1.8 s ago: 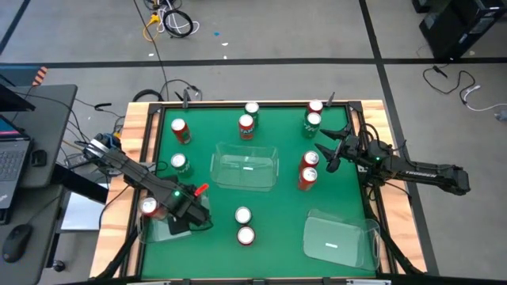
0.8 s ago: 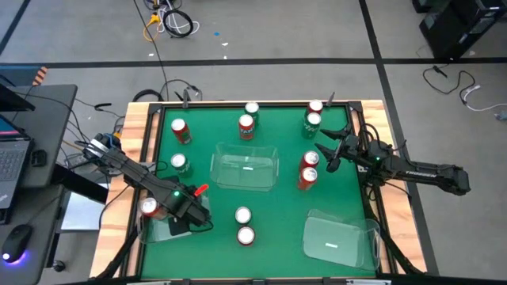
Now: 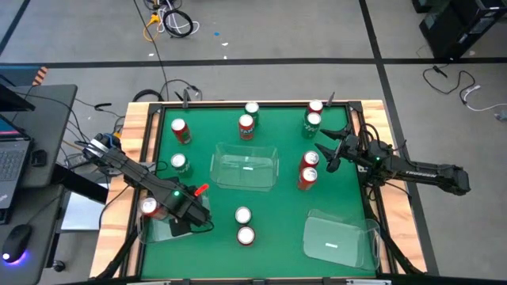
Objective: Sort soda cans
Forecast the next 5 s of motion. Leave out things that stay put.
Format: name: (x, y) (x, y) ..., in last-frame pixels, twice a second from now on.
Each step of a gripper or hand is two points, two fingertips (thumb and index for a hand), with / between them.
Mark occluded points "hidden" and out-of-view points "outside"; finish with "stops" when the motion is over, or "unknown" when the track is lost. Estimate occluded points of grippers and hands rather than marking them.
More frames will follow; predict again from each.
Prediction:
red soda can: hidden hidden hidden hidden hidden (182, 210) (182, 210) (182, 210) (179, 212) (166, 221) (161, 227)
robot's left gripper: (174, 201)/(178, 218) (177, 202)/(182, 218) (176, 201)/(181, 217) (184, 199)/(188, 214) (181, 199)/(186, 215) (186, 195)/(191, 211) (197, 204)/(198, 212) (200, 196)/(200, 196) (189, 200)/(189, 200) (175, 213)/(175, 213) (180, 210)/(180, 210)
robot's right gripper: (315, 143)/(320, 131) (315, 143)/(320, 131) (315, 143)/(320, 131) (309, 147)/(310, 141) (305, 147)/(306, 140) stops

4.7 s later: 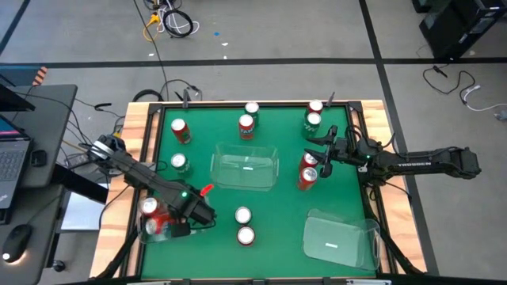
red soda can: (160, 225) (162, 228) (162, 228) (169, 227) (176, 226) (182, 222) (185, 211) (187, 203) stops
robot's left gripper: (177, 212)/(177, 212) (182, 212)/(182, 212) (180, 225)/(180, 225) (178, 224)/(179, 230) (175, 222)/(175, 223) (199, 208)/(199, 208) (200, 202)/(200, 202) (204, 207)/(204, 207) (209, 203)/(209, 203) (223, 203)/(223, 203) (214, 209)/(214, 209)
robot's right gripper: (304, 148)/(306, 139) (304, 148)/(306, 139) (304, 151)/(305, 143) (304, 151)/(306, 142) (304, 150)/(306, 142) (304, 150)/(305, 142) (300, 151)/(301, 143) (288, 157)/(288, 148) (261, 172)/(261, 164) (250, 199)/(249, 189) (237, 214)/(235, 200)

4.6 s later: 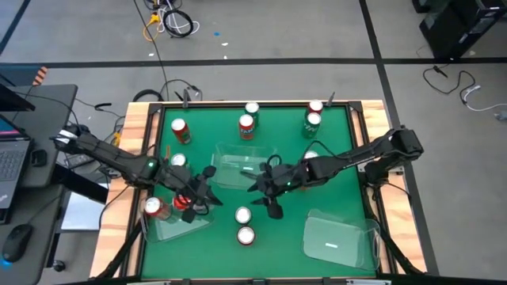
red soda can: (189, 202) (191, 202) (193, 202) (194, 201) (196, 200) (196, 201) hidden hidden (195, 217) stops
hand on the right: outside outside outside outside outside outside (95, 8)/(91, 12) (164, 21)/(159, 26) (232, 34)/(228, 39) (304, 57)/(299, 63) (373, 92)/(367, 98)
robot's left gripper: (223, 204)/(223, 204) (208, 208)/(208, 208) (183, 206)/(183, 207) (187, 201)/(187, 212) (189, 195)/(189, 208) (188, 194)/(188, 208) (188, 202)/(189, 216) (190, 207)/(190, 222) (191, 211)/(192, 225) (190, 211)/(190, 225) (193, 205)/(194, 221)
robot's right gripper: (250, 204)/(248, 193) (234, 215)/(232, 200) (235, 220)/(231, 204) (236, 220)/(232, 204) (237, 222)/(233, 206) (238, 223)/(234, 206) stops

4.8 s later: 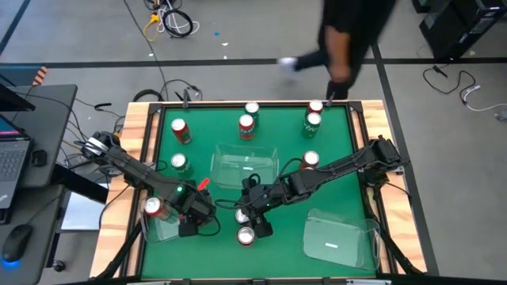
red soda can: (158, 209) (158, 209) (158, 209) (158, 209) (158, 209) (158, 209) (164, 203) (165, 201) (165, 201) (165, 200) hidden
red soda can: (193, 215) (192, 214) (190, 213) (191, 209) (195, 200) (195, 199) (204, 193) stops
clear plastic bin: (177, 214) (177, 214) (177, 214) (177, 214) (177, 214) (177, 214) (185, 207) stops
hand on the right: (349, 76)/(343, 82) (409, 117)/(404, 123) (469, 158)/(465, 164) outside outside outside outside outside outside outside outside
robot's left gripper: (192, 207)/(192, 220) (191, 206)/(193, 221) (190, 204)/(192, 219) (190, 201)/(190, 211) (178, 207)/(179, 212) (170, 204)/(170, 204) (182, 198)/(182, 198) stops
robot's right gripper: (240, 225)/(236, 207) (241, 225)/(237, 207) (242, 226)/(237, 208) (242, 225)/(237, 207) (242, 225)/(237, 207) (242, 224)/(238, 208) (239, 215)/(237, 204) (234, 208)/(232, 202) (225, 192)/(225, 192) stops

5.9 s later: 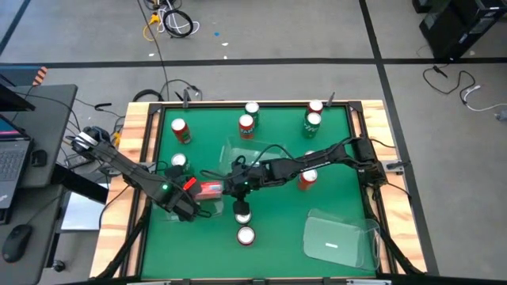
green soda can: (243, 216) (243, 216) (243, 216) (243, 216) (243, 216) (243, 216) (243, 216) (243, 216) (243, 216) (244, 213) (249, 207)
robot's left gripper: (192, 189)/(192, 189) (196, 184)/(196, 184) (212, 181)/(212, 181) (214, 178)/(214, 178) (210, 181)/(210, 181) (214, 181)/(214, 181) (214, 178)/(214, 178) stops
robot's right gripper: (223, 194)/(223, 194) (223, 194)/(223, 194) (224, 194)/(224, 194) (224, 195)/(224, 192) (233, 192)/(233, 182) (247, 213)/(246, 197) (241, 220)/(241, 201) (239, 222)/(240, 205) (237, 223)/(239, 202) (238, 225)/(240, 205) (242, 215)/(245, 201)

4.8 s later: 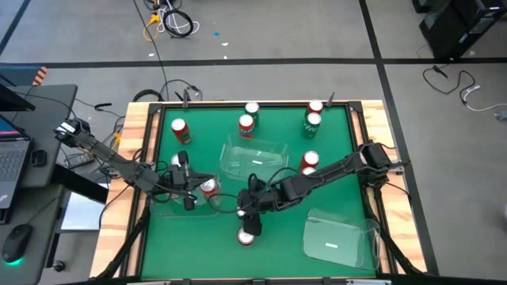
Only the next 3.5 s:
green soda can: (245, 211) (256, 202) (295, 207) (310, 213) (291, 216) hidden hidden hidden
clear plastic bin: (341, 241) (341, 241) (341, 241) (341, 241) (307, 233) (298, 232) (298, 231) (299, 228)
hand on the left: outside outside (449, 142)/(450, 150) (365, 86)/(365, 93) (307, 71)/(311, 76) (222, 34)/(226, 39) (152, 18)/(155, 23) (86, 16)/(90, 21)
robot's right gripper: (240, 217)/(243, 203) (251, 206)/(255, 192) (292, 216)/(296, 202) (313, 219)/(321, 206) (276, 226)/(281, 212) (298, 208)/(309, 198) (302, 207)/(314, 199) (306, 207)/(320, 196)

